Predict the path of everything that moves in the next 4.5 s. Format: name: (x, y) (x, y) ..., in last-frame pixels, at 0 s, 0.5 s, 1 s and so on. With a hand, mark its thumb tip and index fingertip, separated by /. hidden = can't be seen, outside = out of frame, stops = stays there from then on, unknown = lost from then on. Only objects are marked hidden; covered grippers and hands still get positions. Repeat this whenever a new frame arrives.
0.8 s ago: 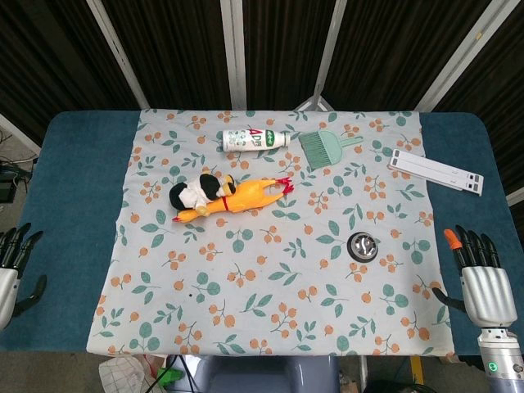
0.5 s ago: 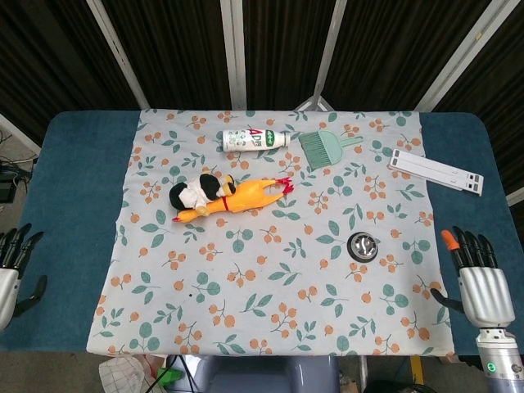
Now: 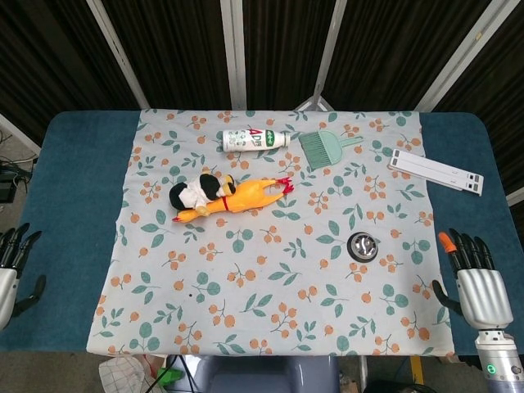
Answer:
right robot hand: (435, 282)/(441, 234) (427, 285)/(413, 243) (386, 273)/(366, 239) (359, 251)/(346, 222) (357, 249)/(344, 220) (360, 252)/(346, 223) (361, 255)/(347, 226) (361, 253)/(346, 224) (373, 246)/(358, 212) (404, 251)/(386, 215)

